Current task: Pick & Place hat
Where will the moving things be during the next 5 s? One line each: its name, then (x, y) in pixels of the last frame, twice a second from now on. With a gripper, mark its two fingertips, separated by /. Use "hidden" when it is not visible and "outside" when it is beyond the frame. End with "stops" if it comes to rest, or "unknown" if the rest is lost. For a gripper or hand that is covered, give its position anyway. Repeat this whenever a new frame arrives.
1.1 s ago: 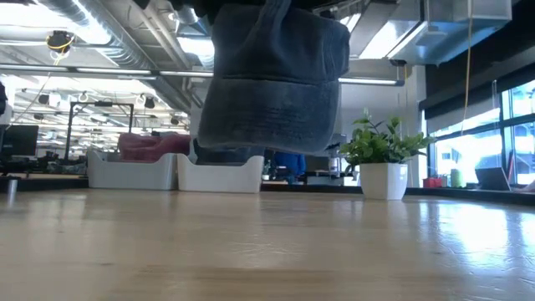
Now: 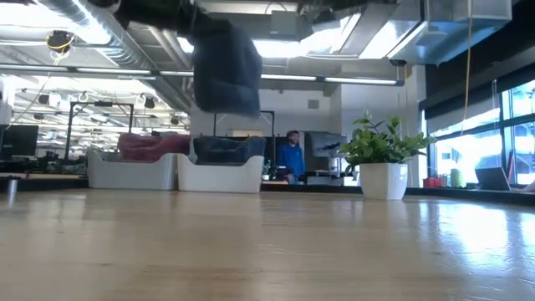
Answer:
dark blue cap: (227, 69) (226, 111) (230, 133) (231, 139) stops
robot's left gripper: (228, 28)/(228, 28) (228, 74)/(228, 74) (228, 104)/(228, 104) (225, 115)/(225, 115) (222, 101)/(223, 101) (226, 57)/(226, 52) (220, 1)/outside (170, 6)/outside (141, 23)/(131, 5) (141, 45)/(134, 30) (145, 67)/(140, 53)
robot's right gripper: outside/(332, 2) (314, 32)/(324, 36) (316, 39)/(326, 43) (317, 40)/(327, 44) (318, 40)/(327, 44) (342, 16)/(344, 29) outside outside outside outside/(445, 10) (455, 13)/(436, 36)

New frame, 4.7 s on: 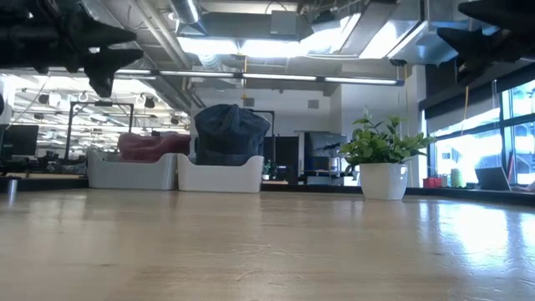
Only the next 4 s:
robot's left gripper: (143, 50)/(137, 36) (146, 72)/(141, 60) (146, 78)/(140, 67) stops
robot's right gripper: outside/(440, 21) (455, 14)/(436, 37) (447, 42)/(432, 62) stops

